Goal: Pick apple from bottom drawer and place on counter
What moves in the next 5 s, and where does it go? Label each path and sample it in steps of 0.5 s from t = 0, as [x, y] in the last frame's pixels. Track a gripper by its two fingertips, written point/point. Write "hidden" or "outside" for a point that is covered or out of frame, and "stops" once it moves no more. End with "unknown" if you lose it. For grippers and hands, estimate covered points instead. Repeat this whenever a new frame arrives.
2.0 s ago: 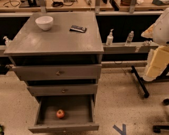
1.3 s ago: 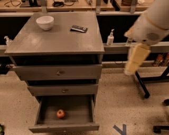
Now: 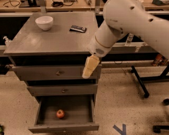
robot gripper with yellow fingers: [85, 77]/[88, 48] [77, 97]/[81, 70] [69, 107]/[73, 82] [66, 114]/[69, 88] [64, 117]/[67, 90] [63, 116]/[64, 91] [63, 117]/[64, 92] [65, 119]/[69, 96] [65, 126]/[69, 105] [64, 127]/[68, 106] [64, 128]/[67, 107]

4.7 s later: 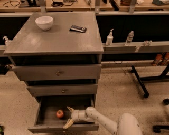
robot gripper with yellow fingers: [64, 128]/[67, 107] [64, 128]/[67, 107] [63, 128]/[67, 107] [63, 128]/[67, 107] [61, 130]/[64, 109] [58, 134]/[60, 112] [57, 131]/[59, 109] [58, 125]/[61, 103] [60, 121]/[64, 100] [60, 121]/[64, 100] [60, 121]/[63, 103]

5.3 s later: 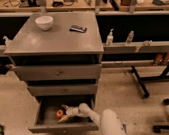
red apple: [60, 114] [60, 113] [60, 110] [62, 108] [64, 106] [65, 105] [63, 104] [62, 97] [60, 86] [60, 72] [60, 59]
robot gripper with yellow fingers: [59, 122]/[62, 105] [57, 118]/[59, 107] [57, 115]/[58, 105] [59, 114]/[59, 103] [62, 113]/[61, 101] [63, 112]/[61, 99] [62, 111]/[60, 98] [60, 105]/[57, 91] [59, 94]/[55, 79] [58, 80]/[54, 65] [58, 68]/[55, 52]

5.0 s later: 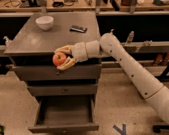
red apple: [60, 59] [66, 50] [68, 47] [70, 44] [76, 38] [78, 38] [80, 38] [83, 41] stops
robot gripper with yellow fingers: [58, 68]/[55, 52] [62, 58]/[62, 43] [63, 55]/[65, 40] [65, 50]/[68, 37] [69, 42]/[76, 31] [71, 40]/[79, 32] [73, 40]/[81, 32] [76, 43]/[84, 35] [75, 46]/[88, 35] [74, 48]/[92, 33] [82, 47]/[98, 28]

